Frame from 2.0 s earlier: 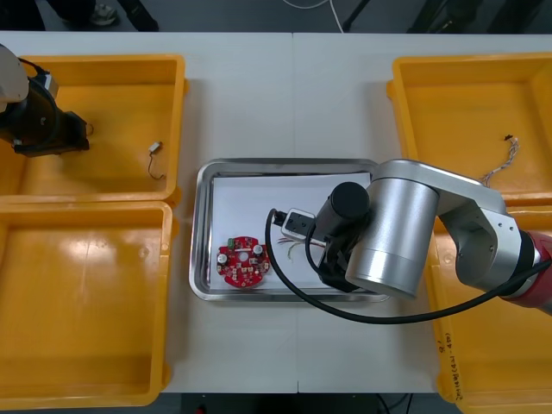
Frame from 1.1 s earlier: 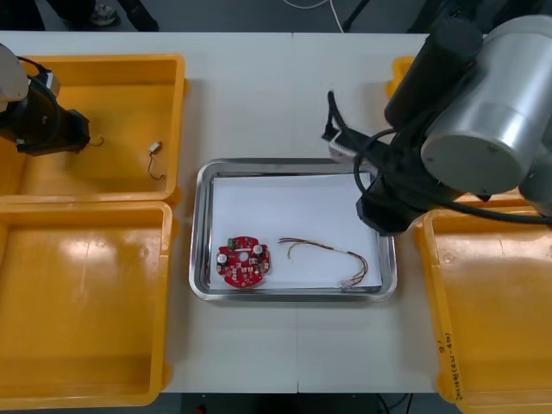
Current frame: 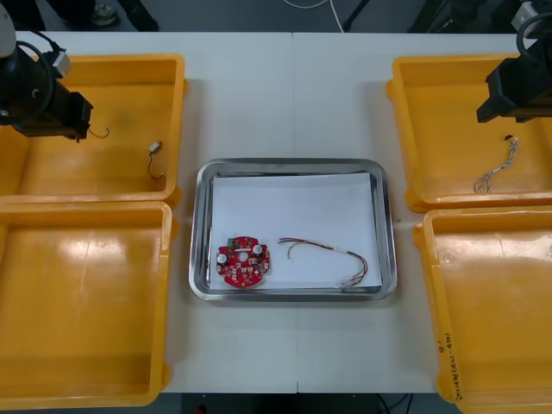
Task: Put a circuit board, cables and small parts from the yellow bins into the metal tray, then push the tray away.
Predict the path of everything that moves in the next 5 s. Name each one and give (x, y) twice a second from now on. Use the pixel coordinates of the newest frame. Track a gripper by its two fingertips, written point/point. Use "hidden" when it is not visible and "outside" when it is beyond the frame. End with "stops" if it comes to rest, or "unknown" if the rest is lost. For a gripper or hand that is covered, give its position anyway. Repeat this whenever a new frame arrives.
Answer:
small white connector with short wire: (89, 131) (93, 116) (130, 122) (180, 145) (226, 169) (243, 185) (241, 190) (241, 194) stops
white twisted cable: (500, 166) (500, 166) (500, 166) (500, 166) (500, 166) (500, 166) (500, 166) (500, 166) (496, 165) (493, 163) (506, 148)
left gripper: (73, 135)/(80, 133) (75, 118)/(83, 116) (113, 125)/(122, 123) (163, 148)/(172, 147) (210, 171)/(219, 170) (228, 186)/(235, 185) (226, 192)/(234, 191) (226, 196)/(234, 195) (220, 199)/(241, 197) (213, 198)/(244, 196) (195, 178)/(233, 177)
right gripper: (480, 120)/(520, 121) (508, 132)/(549, 138) (513, 132)/(549, 148) (508, 130)/(538, 149) (502, 137)/(528, 157) (483, 155)/(505, 176) (476, 157)/(499, 178) (472, 162)/(495, 183) (479, 171)/(487, 178) (479, 170)/(485, 175) (497, 153)/(503, 158)

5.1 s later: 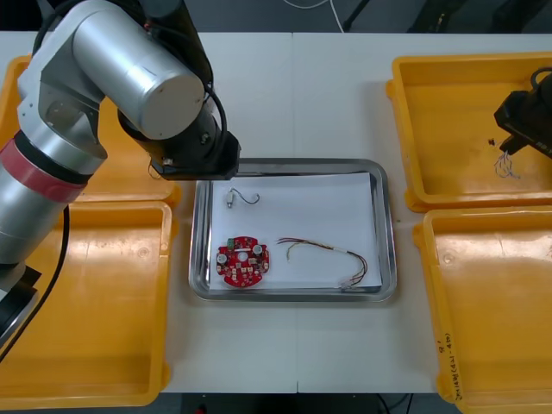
white twisted cable: (509, 145) (502, 121) (494, 97) (436, 103) (396, 140) (362, 169) (339, 182) (326, 195) (323, 204) stops
left gripper: (191, 173)/(229, 173) (146, 156)/(184, 152) (100, 138)/(139, 132) (85, 126)/(122, 124) (83, 128)/(113, 135) (95, 135)/(120, 144) (111, 140)/(131, 151) (131, 144)/(145, 160) (144, 144)/(156, 164) (148, 141)/(160, 163) (150, 143)/(158, 156)
right gripper: (501, 148)/(508, 154) (496, 122)/(504, 126) (491, 95)/(499, 99) (437, 111)/(445, 116) (401, 146)/(407, 153) (371, 169)/(375, 176) (349, 181)/(351, 188) (334, 195)/(335, 202) (329, 205)/(329, 211) (329, 204)/(329, 218) (332, 198)/(331, 224)

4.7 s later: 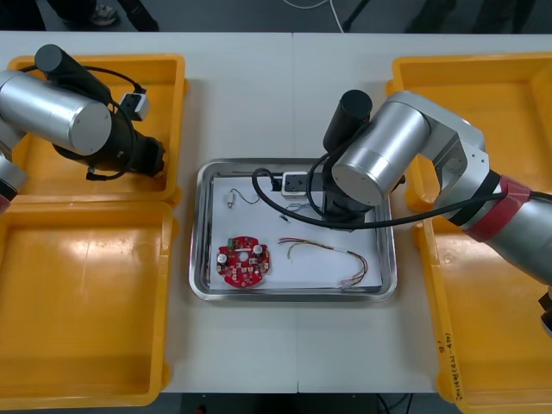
small white connector with short wire: (155, 160) (152, 158) (152, 158) (141, 152) (126, 152) (111, 153) (103, 156) stops
left gripper: (148, 141)/(160, 162) (152, 145)/(156, 153) (153, 145)/(157, 153) (141, 138)/(146, 146) (127, 140)/(131, 147) (112, 141)/(116, 149) (102, 141)/(107, 155) (94, 138)/(101, 160) (79, 136)/(88, 161) (75, 129)/(84, 154) (79, 121)/(88, 145)
right gripper: (329, 202)/(329, 221) (334, 196)/(332, 227) (336, 190)/(335, 223) (339, 179)/(336, 216) (373, 171)/(381, 197) (408, 162)/(425, 178) (456, 156)/(480, 165) (518, 167)/(534, 175) outside outside outside

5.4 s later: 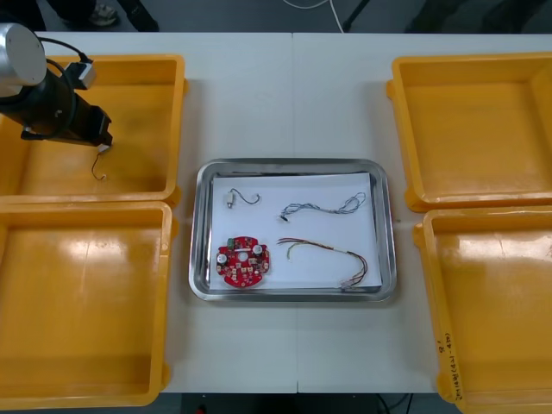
small white connector with short wire: (103, 160) (103, 160) (108, 158) (113, 157) (112, 154) (108, 149) (104, 145) (150, 163) (196, 182) (242, 200) (250, 212)
left gripper: (100, 123)/(110, 146) (105, 135)/(117, 154) (106, 138)/(116, 152) (107, 141)/(114, 149) (104, 140)/(110, 144) (98, 135)/(104, 139) (91, 130)/(98, 134) (138, 150)/(145, 153) (185, 170)/(192, 172) (231, 190)/(239, 191) (236, 203)/(244, 203)

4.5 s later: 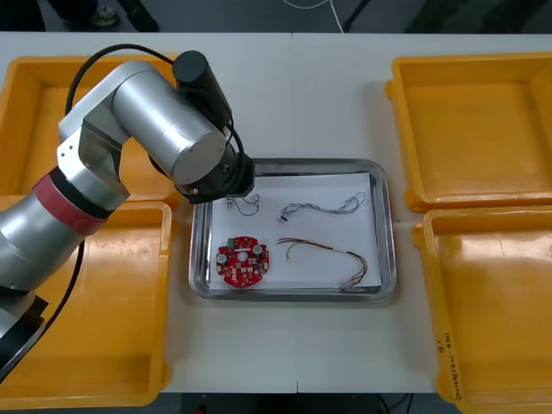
small white connector with short wire: (242, 200) (250, 212) (253, 215) stops
left gripper: (231, 190)/(239, 191) (236, 203)/(244, 203) (233, 206)/(250, 204) (219, 201)/(250, 196) (197, 187)/(232, 181) (170, 169)/(207, 163) (131, 145)/(168, 139) (84, 143)/(120, 137) (56, 173)/(85, 168) (27, 203)/(51, 200) (6, 230)/(26, 229)

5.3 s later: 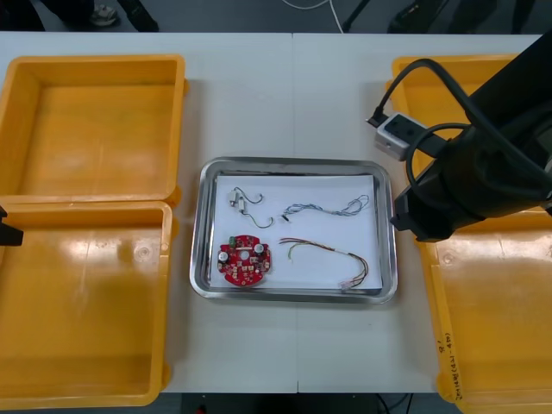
white twisted cable: (325, 208) (325, 208) hidden hidden hidden (325, 208) (325, 208) (325, 207) (324, 205) (322, 201) (319, 198)
metal tray lined with white paper: (294, 230) (294, 230) (294, 230) (294, 230) (294, 230) (294, 230) (294, 230) (294, 230) (294, 227) (291, 224) (288, 220)
multicoloured cable: (327, 260) (327, 260) (327, 260) (327, 260) (327, 260) hidden hidden (327, 259) (326, 257) (324, 253) (322, 249)
right gripper: (392, 220)/(417, 236) (357, 239)/(379, 257) (330, 235)/(339, 262) (309, 241)/(310, 274) (300, 263)/(301, 294) (293, 284)/(294, 312) (288, 293)/(289, 312) (285, 300)/(285, 311) (284, 298)/(284, 308) (282, 295)/(282, 303) (280, 292)/(280, 299)

